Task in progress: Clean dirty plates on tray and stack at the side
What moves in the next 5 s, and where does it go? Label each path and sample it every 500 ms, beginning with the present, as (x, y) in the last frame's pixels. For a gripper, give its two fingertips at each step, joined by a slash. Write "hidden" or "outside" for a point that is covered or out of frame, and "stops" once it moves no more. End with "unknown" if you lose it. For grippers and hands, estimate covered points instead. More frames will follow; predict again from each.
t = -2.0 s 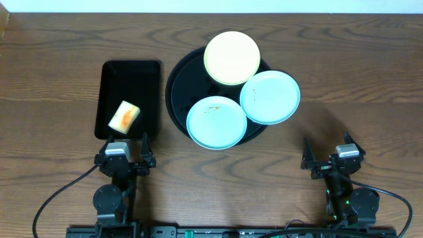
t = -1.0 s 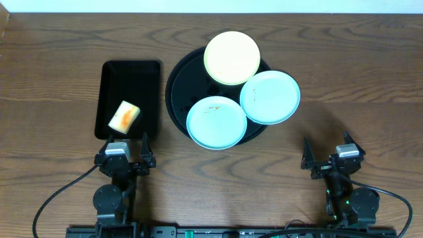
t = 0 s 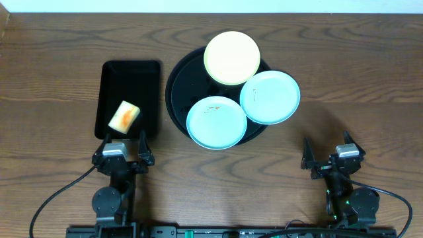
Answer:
robot's left gripper: (112, 137)/(145, 136) (98, 129)/(139, 132) (98, 89)/(136, 92) (117, 114)/(141, 114) (126, 114)/(144, 114) (124, 112)/(143, 112) (122, 115)/(139, 115) (121, 115)/(136, 115) (122, 107)/(129, 106) (115, 96)/(136, 94) (116, 114)/(138, 113)

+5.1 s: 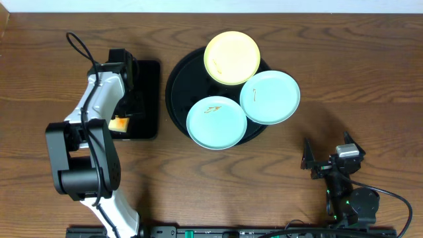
yellow and green sponge: (120, 118) (120, 118) (121, 116) (125, 103) (128, 90) (134, 89) (131, 100) (130, 102) stops
robot's left gripper: (117, 115)/(138, 114) (120, 117)/(137, 116) (124, 117)/(130, 117) (127, 112)/(128, 111) (128, 84)/(129, 84) (137, 89)/(138, 89) (125, 103)/(129, 99) (105, 108)/(112, 100) (108, 91)/(129, 84) (127, 96)/(144, 94) (124, 103)/(131, 102)

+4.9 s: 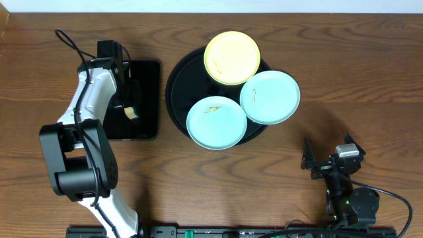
yellow and green sponge: (129, 104) (120, 106) (114, 109) (113, 110) (114, 110) (120, 111) (126, 109) stops
robot's left gripper: (127, 102)/(134, 101) (114, 105)/(124, 104) (107, 108)/(116, 107) (101, 109)/(120, 103) (107, 109)/(124, 106) (126, 107)/(139, 104) (126, 99)/(141, 96) (112, 106)/(137, 96) (117, 113)/(139, 104) (116, 111)/(136, 108) (113, 106)/(135, 103)

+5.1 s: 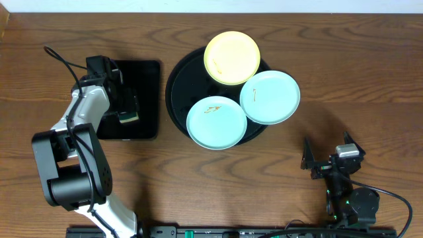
yellow and green sponge: (127, 108) (127, 109) (127, 108) (128, 107) (116, 89) (114, 90) (122, 103) (125, 116) (124, 111) (121, 96) (122, 98)
robot's left gripper: (113, 107)/(135, 103) (118, 110)/(137, 107) (121, 110)/(136, 107) (127, 107)/(129, 107) (116, 88)/(118, 87) (117, 100)/(119, 99) (124, 107)/(126, 106) (114, 106)/(137, 99) (122, 108)/(131, 105) (119, 88)/(121, 87) (112, 93)/(134, 87)
robot's right gripper: (306, 138)/(343, 133) (306, 138)/(343, 133) (306, 138)/(343, 133) (306, 138)/(342, 133) (305, 140)/(340, 135) (301, 121)/(334, 117) (281, 129)/(307, 125) (282, 132)/(311, 125) stops

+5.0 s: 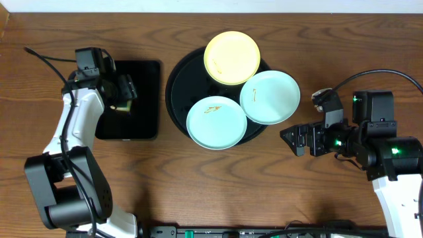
yellow and green sponge: (122, 98) (122, 99) (126, 95) (128, 92) stops
robot's left gripper: (112, 93)/(134, 87) (115, 103)/(136, 97) (117, 91)/(135, 87) (112, 85)/(136, 82) (116, 95)/(137, 92) (120, 94)/(141, 92) stops
robot's right gripper: (282, 133)/(311, 127) (282, 134)/(311, 127) (282, 134)/(311, 127) (282, 134)/(311, 127) (284, 137)/(310, 131) (264, 142)/(285, 138) (242, 134)/(255, 134) (238, 137)/(248, 141) (236, 136)/(249, 141) (233, 138)/(244, 143) (230, 143)/(239, 146)

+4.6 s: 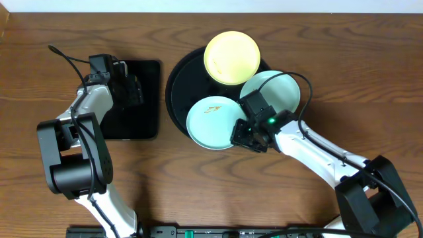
light blue plate: (217, 123) (217, 123) (217, 123) (215, 125) (208, 133) (202, 137) (215, 118) (219, 114) stops
robot's left gripper: (120, 95)/(141, 92) (120, 95)/(141, 92) (120, 95)/(141, 92) (120, 95)/(141, 92) (120, 95)/(141, 92) (120, 95)/(141, 92) (120, 94)/(141, 91) (117, 87)/(140, 85) (119, 87)/(136, 85) (126, 86)/(129, 86) (118, 85)/(120, 84)
robot's right gripper: (232, 140)/(243, 144) (229, 143)/(238, 147) (231, 143)/(237, 146) (228, 147)/(233, 149) (232, 149)/(232, 149) (233, 141)/(233, 141) (244, 104)/(244, 104) (244, 103)/(244, 103) (245, 105)/(245, 105) (245, 104)/(245, 104) (248, 94)/(248, 94)

